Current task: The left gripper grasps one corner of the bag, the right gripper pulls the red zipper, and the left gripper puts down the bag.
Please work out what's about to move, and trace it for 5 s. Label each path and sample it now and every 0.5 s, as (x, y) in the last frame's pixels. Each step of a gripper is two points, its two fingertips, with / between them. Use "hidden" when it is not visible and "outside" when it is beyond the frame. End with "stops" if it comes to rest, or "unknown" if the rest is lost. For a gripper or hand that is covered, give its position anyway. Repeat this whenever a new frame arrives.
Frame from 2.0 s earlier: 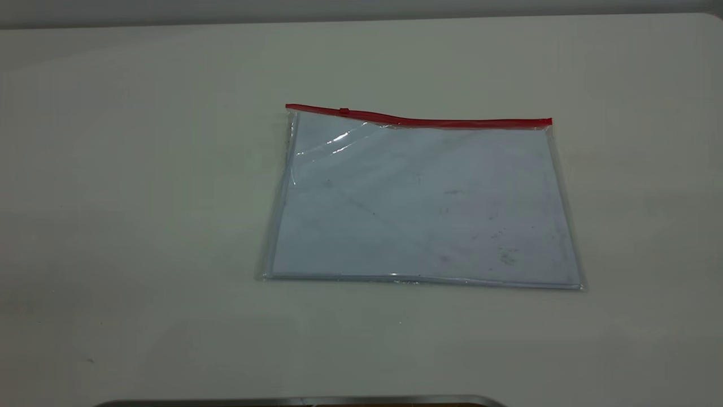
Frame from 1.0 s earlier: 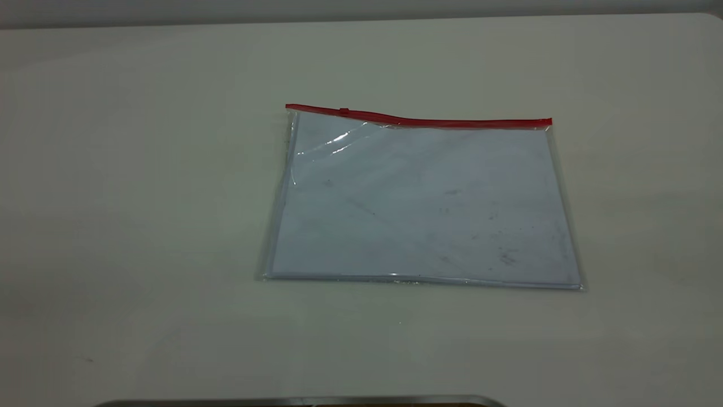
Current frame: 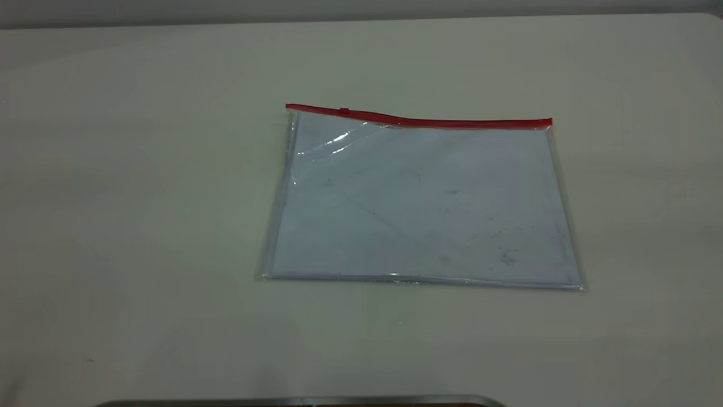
clear plastic document bag with red zipper: (420, 200) (420, 200) (420, 200) (420, 200) (420, 200) (420, 200) (424, 200) (424, 197) (411, 204) (414, 213) (425, 223)
robot's left gripper: outside outside (135, 52)/(173, 44) (237, 95)/(266, 94) (264, 117)/(292, 116) (287, 137)/(314, 134) (313, 125)/(315, 125) (336, 94)/(336, 97) (331, 84)/(330, 87) (363, 102)/(362, 105) (386, 101)/(385, 105)
robot's right gripper: outside outside outside outside outside outside outside (715, 46)/outside (522, 59)/(555, 36) (428, 114)/(452, 87) (416, 109)/(442, 83)

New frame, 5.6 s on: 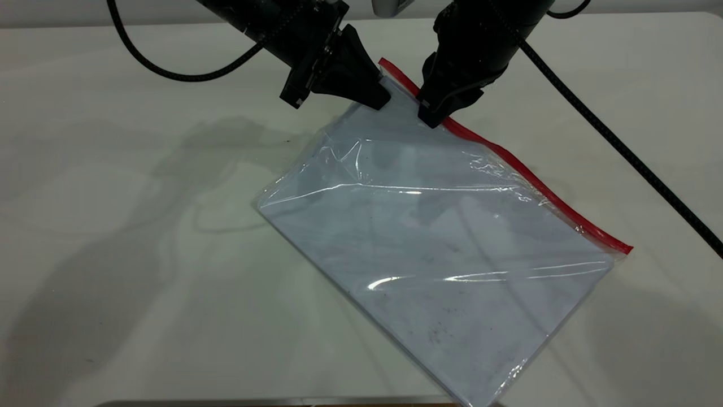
clear plastic document bag with red zipper: (437, 234) (435, 226) (432, 219) (428, 193) (418, 193) (412, 204) (404, 214) stops
robot's left gripper: (389, 98)/(388, 102) (391, 101)/(390, 104) (391, 87)/(390, 90) (350, 58)/(350, 61) (329, 75)/(329, 77) (321, 83)/(321, 86) (297, 49)/(313, 64) outside outside outside outside
robot's right gripper: (426, 114)/(434, 106) (436, 119)/(437, 117) (460, 119)/(462, 117) (539, 129)/(540, 128) (608, 160)/(610, 160) (591, 148)/(595, 147) (555, 99)/(588, 86) outside outside outside outside

